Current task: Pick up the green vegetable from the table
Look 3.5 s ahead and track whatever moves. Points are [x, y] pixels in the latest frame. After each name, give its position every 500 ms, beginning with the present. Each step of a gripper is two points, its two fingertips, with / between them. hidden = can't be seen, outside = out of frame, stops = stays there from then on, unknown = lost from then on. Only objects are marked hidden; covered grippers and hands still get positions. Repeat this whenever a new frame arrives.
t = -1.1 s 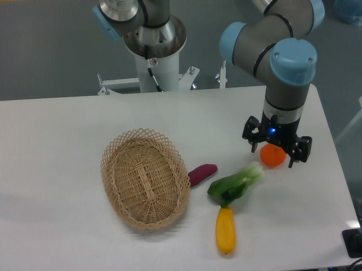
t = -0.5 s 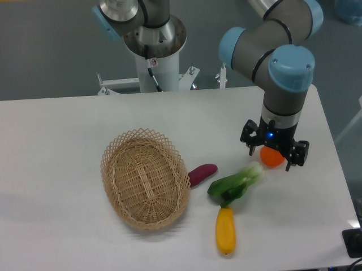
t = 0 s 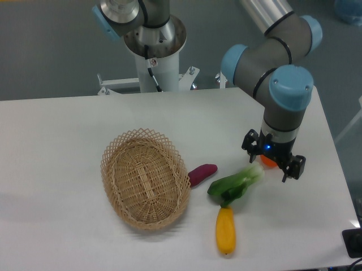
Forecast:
green leafy vegetable: [235, 184] [235, 184] [235, 184] [236, 185] [241, 185] [248, 185] [250, 181] [244, 176]
gripper: [283, 179]/[254, 161] [266, 198]/[242, 177] [258, 194]/[235, 173] [254, 194]/[231, 174] [249, 191]/[240, 183] [253, 190]/[244, 183] [271, 177]/[260, 169] [258, 172]/[245, 165]

